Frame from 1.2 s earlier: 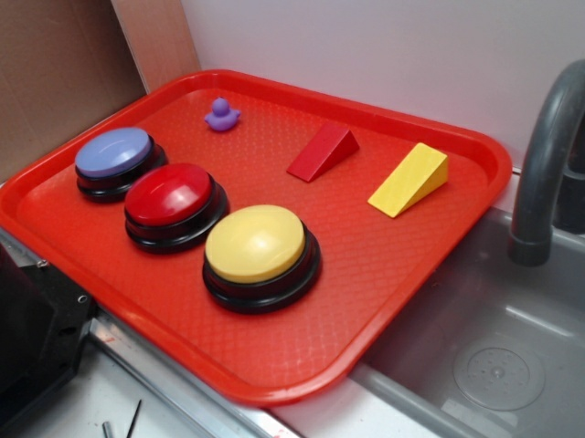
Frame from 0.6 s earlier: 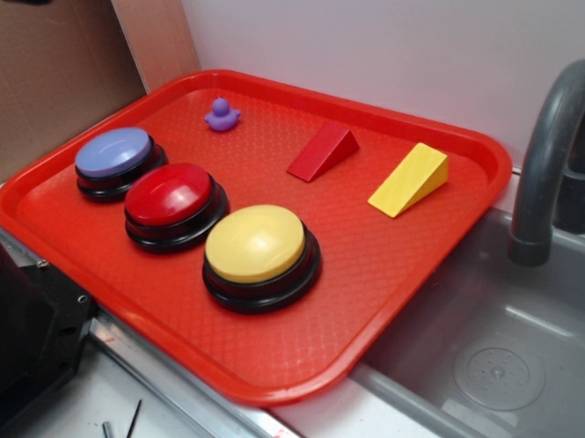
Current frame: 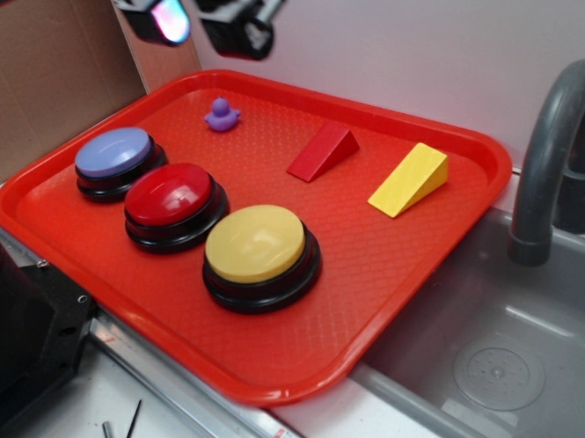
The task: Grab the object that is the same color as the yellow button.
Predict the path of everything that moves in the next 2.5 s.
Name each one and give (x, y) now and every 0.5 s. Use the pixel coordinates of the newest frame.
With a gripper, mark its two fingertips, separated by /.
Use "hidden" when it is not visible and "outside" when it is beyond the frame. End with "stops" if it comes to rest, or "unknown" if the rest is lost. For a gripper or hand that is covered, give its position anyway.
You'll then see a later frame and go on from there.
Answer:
yellow wedge block: (412, 179) (412, 179) (412, 180) (412, 181) (355, 109) (283, 19)
robot's right gripper: (183, 45)/(249, 53) (318, 109)/(389, 122) (380, 153)/(450, 172) (408, 171)/(461, 187) (370, 162)/(423, 175) (280, 29)/(339, 24)

